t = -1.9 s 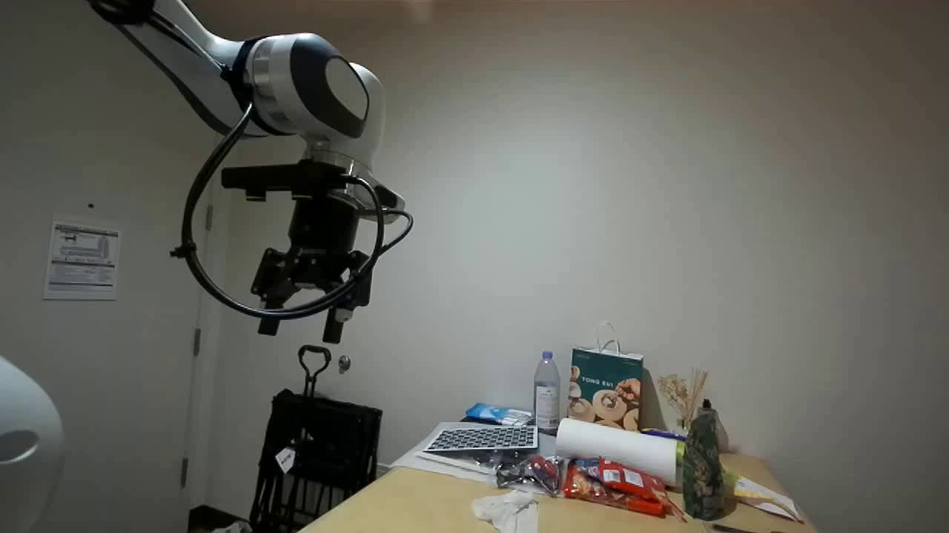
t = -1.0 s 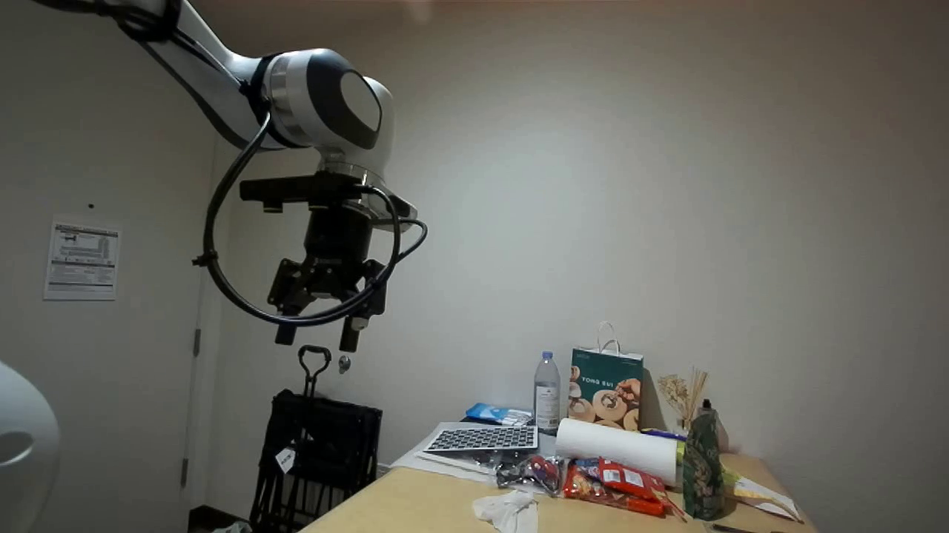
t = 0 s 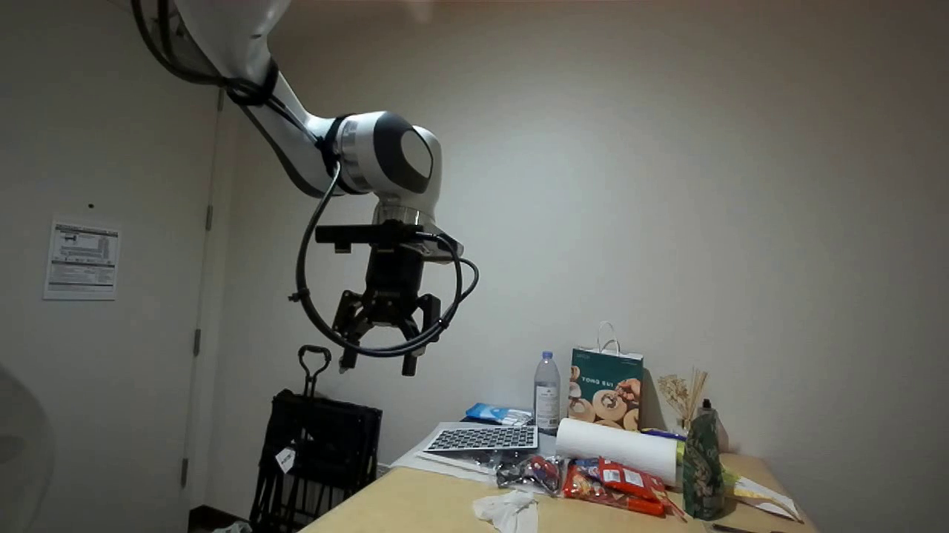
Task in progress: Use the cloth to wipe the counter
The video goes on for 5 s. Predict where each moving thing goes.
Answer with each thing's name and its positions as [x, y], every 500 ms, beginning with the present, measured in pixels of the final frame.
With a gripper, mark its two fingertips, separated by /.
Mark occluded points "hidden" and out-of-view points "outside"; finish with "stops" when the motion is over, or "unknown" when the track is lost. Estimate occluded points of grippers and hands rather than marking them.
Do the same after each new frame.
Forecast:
gripper: [407, 376]/[352, 370] [447, 429]/[392, 426] [449, 435]/[394, 432] [467, 450]/[418, 444] [469, 450]/[422, 443] [493, 465]/[449, 457] [495, 468]/[452, 460] [510, 482]/[468, 474] [514, 485]/[473, 477] [520, 497]/[479, 490] [526, 513]/[487, 505]

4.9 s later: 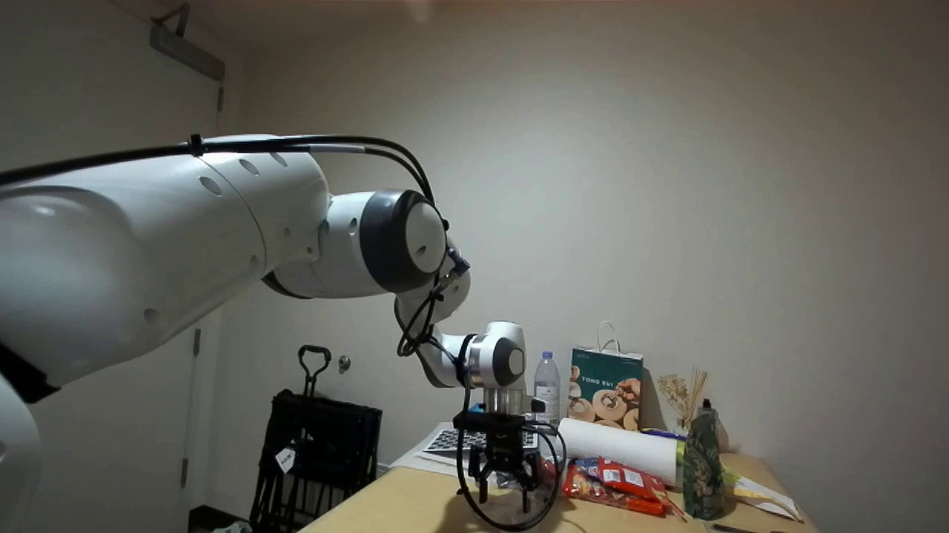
white cloth: [509, 514] [509, 514] [510, 514] [512, 515] [503, 517] [501, 517] [493, 517] [483, 517] [459, 520] [435, 519] [404, 514]
gripper: [525, 512]/[486, 504] [530, 507]/[491, 499] [533, 519]/[502, 511] [521, 524]/[509, 521] [501, 532]/[501, 532] [500, 532]/[500, 532] outside outside outside [426, 526]/[425, 526] [415, 519]/[414, 519]

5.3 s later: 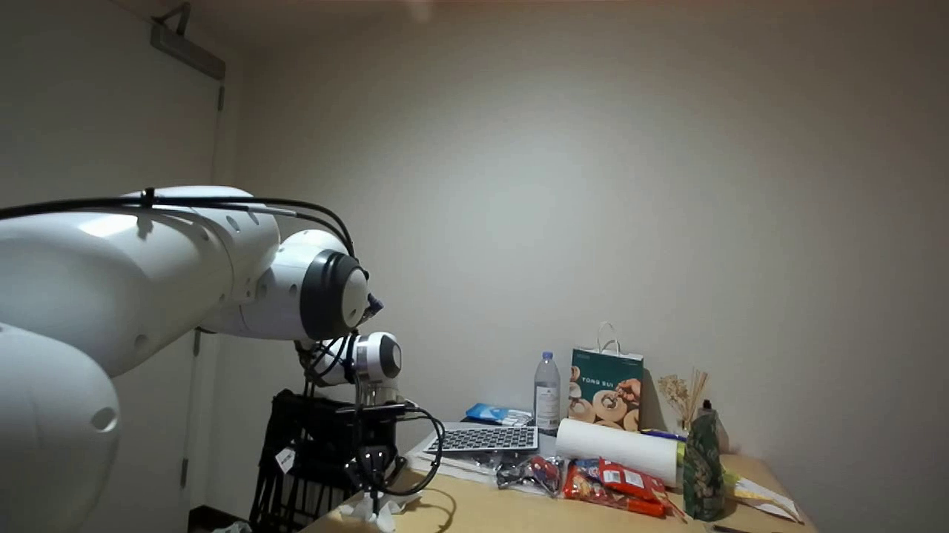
white cloth: [377, 511] [414, 518] [436, 523] hidden hidden hidden [439, 529] [406, 519] [398, 515] [364, 512] [352, 514]
gripper: [376, 514]/[375, 514] [384, 520]/[383, 520] outside outside outside outside outside [402, 531]/[401, 531] [393, 522]/[393, 522] [364, 518]/[363, 518] [332, 519]/[331, 519]

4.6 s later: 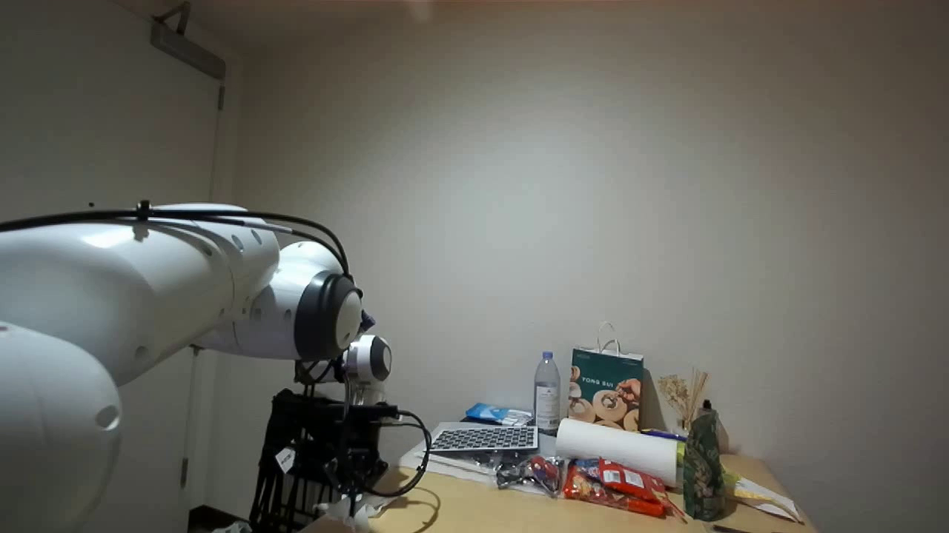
white cloth: [356, 511] [351, 514] [355, 519] [375, 524] [389, 527] [418, 531] [442, 530] hidden hidden hidden hidden
gripper: [351, 518]/[351, 518] [333, 519]/[333, 519] [356, 527]/[356, 527] outside outside outside outside outside outside outside outside

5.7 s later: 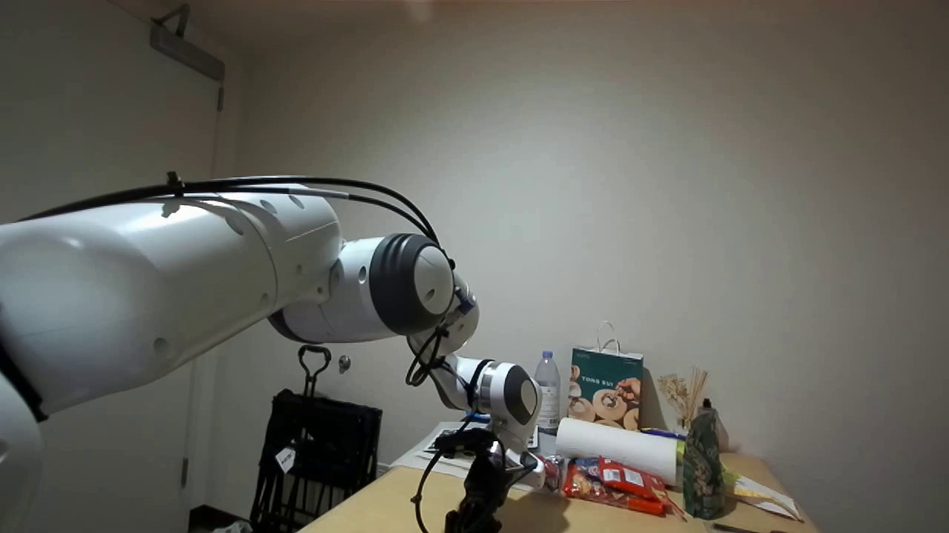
white cloth: hidden hidden hidden hidden [341, 530] [325, 529] [306, 529] [313, 529] [326, 529] [337, 529] [368, 530]

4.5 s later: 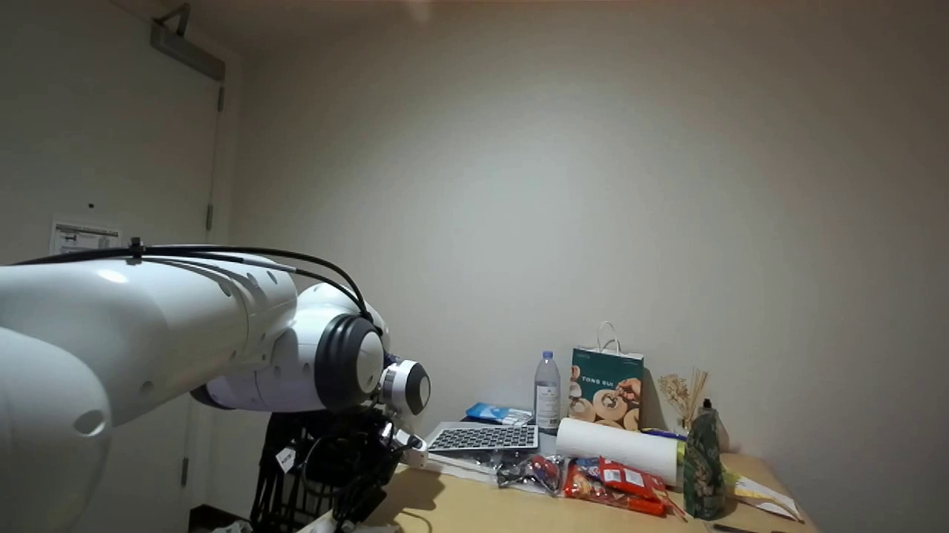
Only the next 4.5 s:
white cloth: [338, 529] [369, 530] [383, 530] [403, 532] hidden [472, 530] [505, 531] [531, 527] [538, 522] [520, 521]
gripper: outside outside outside outside outside outside outside outside [550, 529]/[550, 528] [529, 528]/[529, 528]

